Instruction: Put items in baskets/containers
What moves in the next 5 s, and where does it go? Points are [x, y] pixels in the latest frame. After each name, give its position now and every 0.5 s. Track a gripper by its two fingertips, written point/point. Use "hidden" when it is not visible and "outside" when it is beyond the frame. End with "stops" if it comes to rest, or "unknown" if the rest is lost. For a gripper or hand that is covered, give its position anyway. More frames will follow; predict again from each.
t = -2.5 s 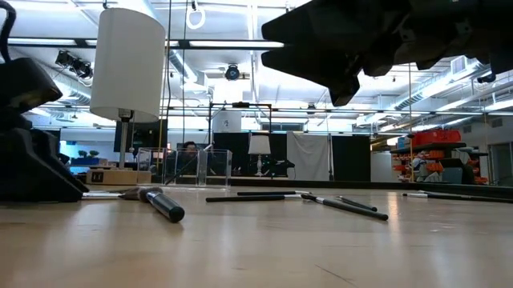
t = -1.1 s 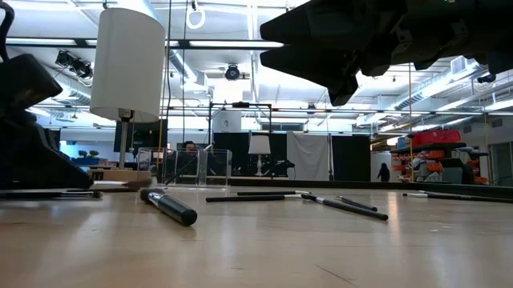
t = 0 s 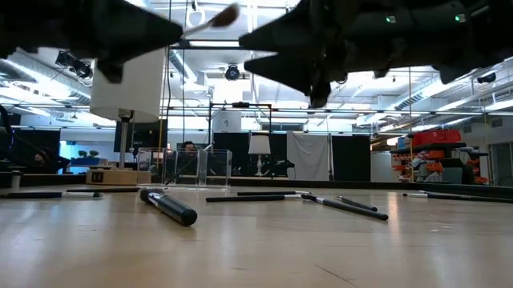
makeup brush with fluffy brown head: [170, 37] hidden hidden [220, 28] [242, 55] [242, 57] [232, 77] [231, 85] [235, 93] [233, 114] [226, 133]
robot's left gripper: [184, 35]/[184, 32] outside outside [215, 22]/[217, 6] [252, 48]/[261, 45] [262, 51]/[263, 50] [232, 83]/[233, 83] [251, 97]/[252, 95] [246, 88]/[248, 87] [233, 119]/[234, 119] [230, 137]/[232, 137]
robot's right gripper: [239, 41]/[244, 64] outside outside outside [256, 25]/[256, 26] [257, 27]/[258, 30] [297, 43]/[301, 53] [321, 39]/[322, 48] [325, 35]/[326, 43] stops

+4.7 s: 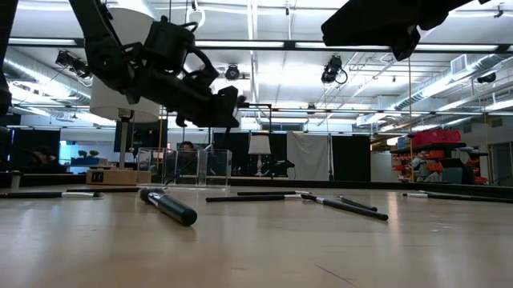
makeup brush with fluffy brown head: [231, 124] [223, 138] [222, 159] stops
robot's left gripper: [236, 125]/[238, 125] [229, 140]/[231, 140] [223, 146]/[228, 146] [230, 116]/[236, 115] [221, 63]/[223, 60] [140, 47]/[134, 41] [71, 131]/[53, 130] [54, 193]/[41, 198] [56, 203]/[47, 206] [56, 207]/[55, 208] [76, 188]/[75, 188]
robot's right gripper: [323, 32]/[324, 41] [323, 32]/[324, 41] [323, 32]/[324, 40] [323, 32]/[324, 41] [318, 32]/[319, 40] [313, 31]/[316, 40] [313, 31]/[316, 40] [311, 29]/[314, 38] stops

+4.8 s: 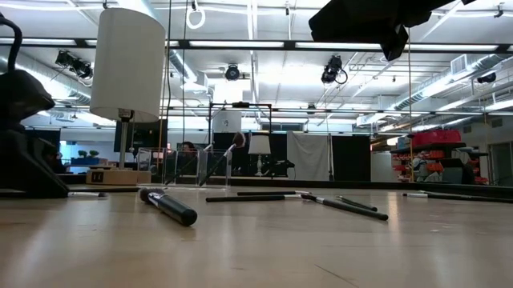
thin black makeup brush: [51, 194] [63, 179] [78, 171] [105, 100] hidden hidden hidden [196, 19] [201, 26] stops
robot's left gripper: [63, 201]/[62, 201] [82, 178]/[81, 178] [96, 171]/[96, 171] [144, 95]/[144, 94] outside outside outside outside [217, 22]/[210, 5] [218, 32]/[213, 18] [217, 27]/[216, 24]
robot's right gripper: [310, 26]/[313, 36] [310, 26]/[313, 36] [310, 26]/[313, 36] [249, 83]/[253, 93] outside/[237, 7] outside outside outside outside stops

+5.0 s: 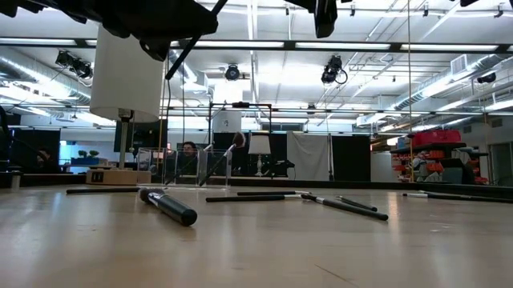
thin black makeup brush: [203, 27] [205, 33] [191, 68] [175, 105] [171, 127] [172, 140] [171, 146] [172, 148] [172, 146] [172, 143] [173, 139]
robot's left gripper: [217, 28]/[216, 24] [217, 32]/[217, 32] [193, 68]/[193, 68] [174, 117]/[174, 117] [177, 123]/[178, 123] [175, 143]/[176, 143] [176, 145]/[180, 146] [173, 150]/[179, 151] [173, 148]/[178, 149] [173, 145]/[174, 146] [176, 140]/[177, 140]

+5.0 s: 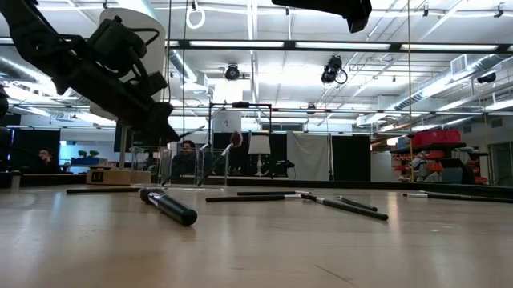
thin black makeup brush: [173, 139] [195, 104] [190, 34] [200, 13] [203, 12] [207, 26] [211, 41] [199, 63] [162, 95] [156, 114] [158, 130]
robot's left gripper: [178, 138]/[178, 138] [197, 104]/[197, 104] [195, 34]/[194, 34] [205, 13]/[204, 12] [209, 15]/[209, 13] [221, 50]/[220, 42] [226, 39]/[226, 37] [204, 67]/[204, 67] [164, 82]/[164, 82] [165, 102]/[165, 102] [167, 124]/[169, 124]
robot's right gripper: outside outside/[264, 10] [226, 12]/[236, 31] outside outside [213, 1]/[213, 1] [219, 21]/[219, 21] [235, 23]/[241, 31] [251, 23]/[256, 36] [257, 16]/[262, 30] [257, 15]/[262, 29]

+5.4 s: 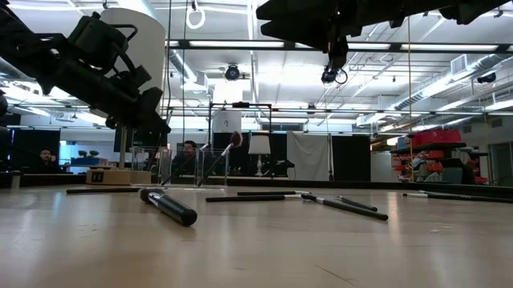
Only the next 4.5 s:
thin black makeup brush: [159, 142] [161, 158] stops
thick black makeup brush: [168, 207] [168, 207] [168, 207] [168, 207] [168, 207] [168, 207] [168, 207] [168, 207] [132, 210] [92, 206]
robot's left gripper: [167, 131]/[169, 130] [170, 128]/[176, 127] [187, 73]/[189, 70] [149, 84]/[147, 80] [93, 148]/[95, 129] [127, 154]/[153, 131] [149, 171]/[179, 169] [137, 185]/[170, 184] [131, 204]/[167, 204] [111, 217]/[127, 219]
robot's right gripper: [257, 16]/[262, 30] [258, 17]/[263, 31] [265, 47]/[269, 59] [271, 63]/[275, 76] [271, 64]/[275, 76] [295, 92]/[299, 100] [313, 85]/[314, 95] stops

